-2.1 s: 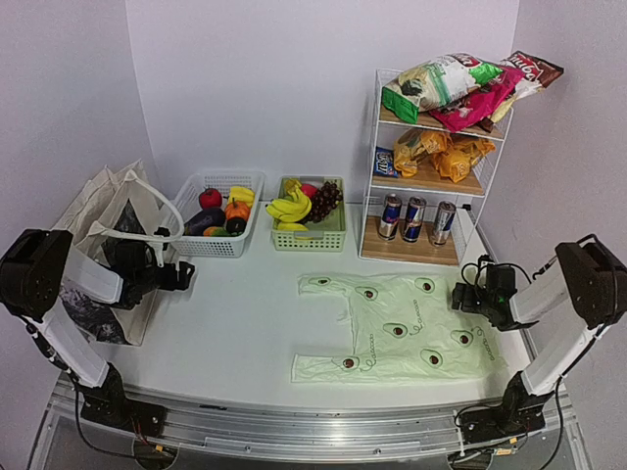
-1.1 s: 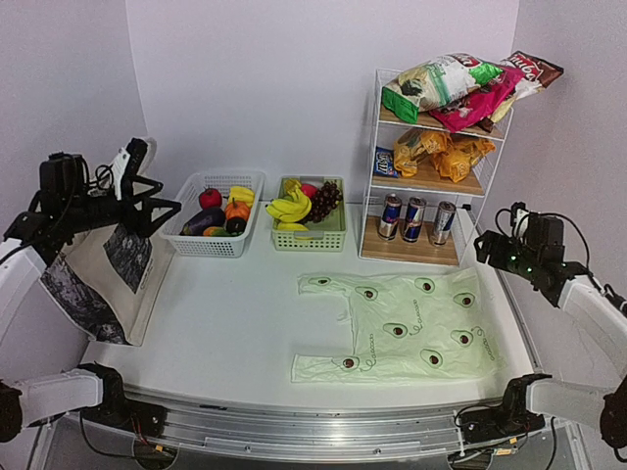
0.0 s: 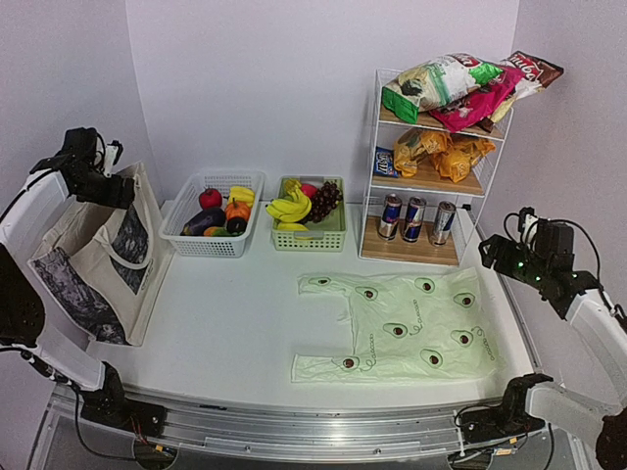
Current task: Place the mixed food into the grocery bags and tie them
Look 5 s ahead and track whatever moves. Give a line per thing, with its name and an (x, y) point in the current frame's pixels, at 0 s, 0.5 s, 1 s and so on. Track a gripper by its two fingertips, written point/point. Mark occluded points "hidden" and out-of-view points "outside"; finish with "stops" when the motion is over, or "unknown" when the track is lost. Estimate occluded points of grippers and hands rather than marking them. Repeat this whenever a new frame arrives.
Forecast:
cream canvas tote bag: (103, 259) (102, 269) (106, 282) (157, 279) (179, 272) (201, 268) (219, 284) stops
robot's left gripper: (101, 193)/(134, 198) (124, 220)/(125, 221) (118, 246)/(118, 247) (155, 232)/(155, 233) (164, 201)/(164, 202) (206, 222)/(206, 223) (224, 273)/(224, 274) (213, 279)/(199, 311) (202, 240)/(190, 288) (215, 185)/(216, 223) (219, 216)/(219, 226)
robot's right gripper: (481, 245)/(509, 257) (481, 245)/(508, 257) (481, 240)/(508, 252) (484, 238)/(511, 251) (484, 239)/(511, 252) (482, 231)/(508, 243) (363, 232)/(394, 218) (249, 224)/(292, 206) (260, 250)/(305, 232) (256, 259)/(299, 237) (255, 260)/(296, 234)

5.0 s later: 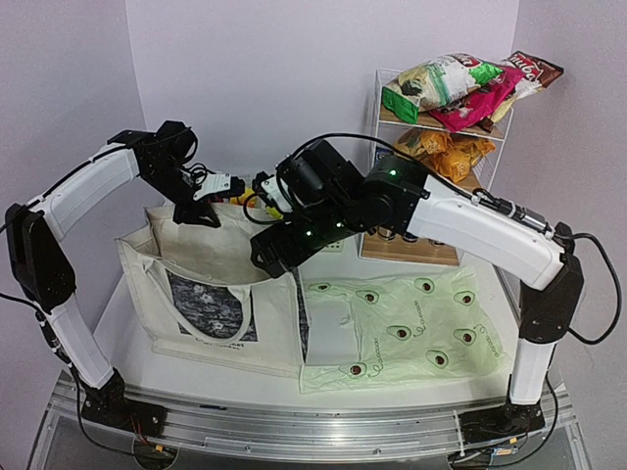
cream canvas tote bag: (218, 286) (212, 266) (215, 253) (217, 248) (217, 249) (217, 248) (217, 248) (217, 248) (217, 247) (222, 247) (229, 247)
green cassava chips bag: (438, 84) (438, 84) (438, 84) (438, 84) (438, 84) (420, 70) (396, 50) (372, 30) (253, 142) (212, 209) (211, 255)
green avocado-print plastic bag: (410, 330) (410, 329) (407, 327) (406, 325) (406, 325) (406, 325) (406, 325) (406, 325) (406, 325) (402, 321) (396, 315)
robot's left gripper: (219, 216)/(219, 226) (202, 206)/(203, 207) (198, 197)/(199, 198) (201, 193)/(202, 194) (203, 192)/(204, 193) (205, 192)/(205, 193) stops
robot's right gripper: (255, 260)/(296, 234) (351, 106)/(392, 119) (382, 91)/(414, 112) (392, 107)/(429, 122) (402, 95)/(432, 109) (408, 102)/(409, 103) (404, 78)/(405, 78) (345, 40)/(346, 40) (228, 232)/(228, 231) (220, 243)/(220, 243) (277, 254)/(277, 254)

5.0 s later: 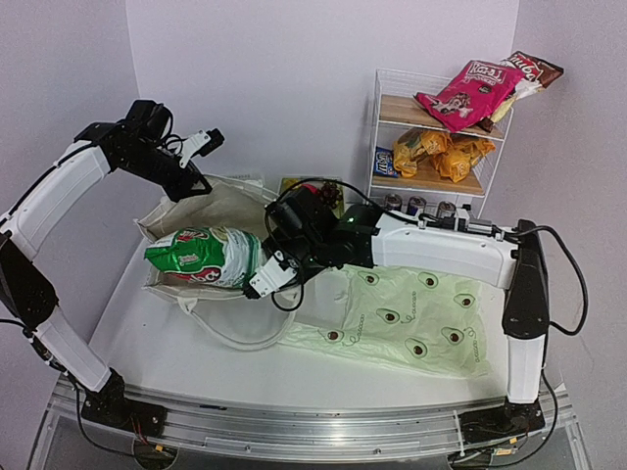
green cassava chips bag: (211, 257) (215, 231) (247, 250) (240, 261) stops
robot's right gripper: (277, 254)/(277, 254) (287, 218)/(286, 217) (317, 226)/(316, 225) (294, 239)/(289, 200) (386, 108)/(416, 111) (408, 117)/(431, 127) (403, 172)/(424, 179) (406, 141)/(427, 152) (411, 140)/(433, 155) (420, 148)/(425, 151) (423, 150)/(424, 151)

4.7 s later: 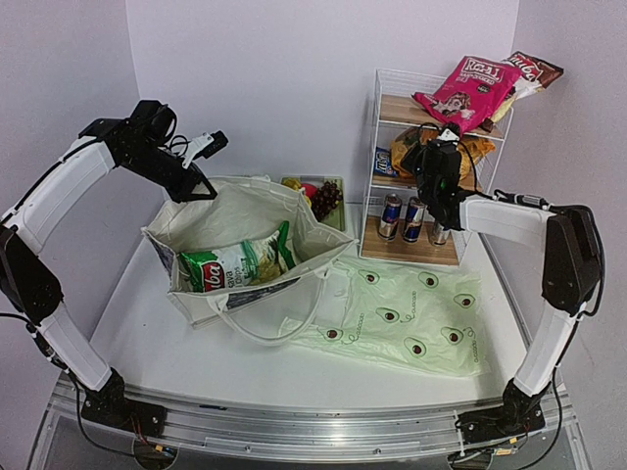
cream canvas tote bag: (240, 249) (240, 249) (240, 249) (240, 249) (240, 249) (240, 249) (240, 249) (240, 249) (241, 250) (240, 260) (240, 265)
orange snack bag: (416, 151) (421, 155) (428, 162) (429, 166) (427, 172) (420, 182) (395, 177) (301, 169) (249, 228) (247, 283) (249, 298)
robot's right gripper: (422, 149)/(423, 150) (425, 150)/(426, 151) (434, 156)/(435, 157) (437, 163)/(438, 163) (439, 165)/(440, 165) (433, 183)/(434, 183) (407, 168)/(408, 168) (332, 132)/(332, 132) (249, 222)/(249, 221) (243, 197)/(270, 171) (366, 165)/(385, 169)

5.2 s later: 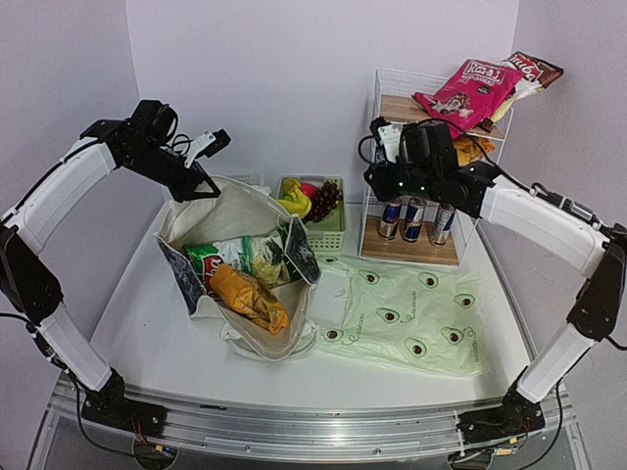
robot's right gripper: (367, 176)/(382, 171) (386, 171)/(396, 159) (383, 185)/(388, 170) (382, 182)/(387, 169) (385, 176)/(391, 164) (385, 174)/(392, 162) (386, 175)/(399, 168) (389, 166)/(407, 170) (390, 162)/(402, 175) (392, 163)/(400, 176) (392, 166)/(395, 173)

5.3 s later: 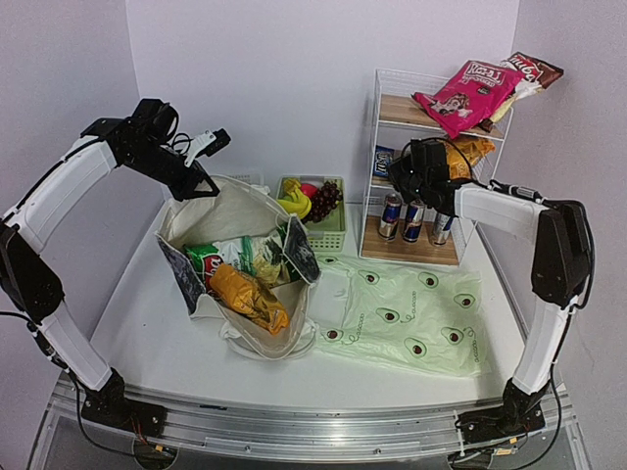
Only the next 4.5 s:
blue M&M's packet: (385, 163) (385, 160) (386, 160) (343, 187) (285, 242) (275, 274) (286, 278) (285, 278) (282, 276) (281, 275)
robot's left gripper: (216, 193)/(217, 193) (216, 193)/(216, 193) (216, 192)/(216, 193) (216, 192)/(216, 193) (217, 193)/(218, 193) (218, 194)/(218, 194) (222, 200)/(222, 200) (229, 201)/(229, 202) (232, 199)/(232, 199) (232, 196)/(232, 197)
robot's right gripper: (393, 172)/(393, 173) (394, 167)/(394, 167) (401, 160)/(401, 160) (384, 176)/(385, 176) (272, 240)/(273, 240) (275, 231)/(310, 209) (390, 255)/(423, 243) (420, 248)/(449, 246) (430, 225)/(458, 227) (432, 220)/(460, 223)

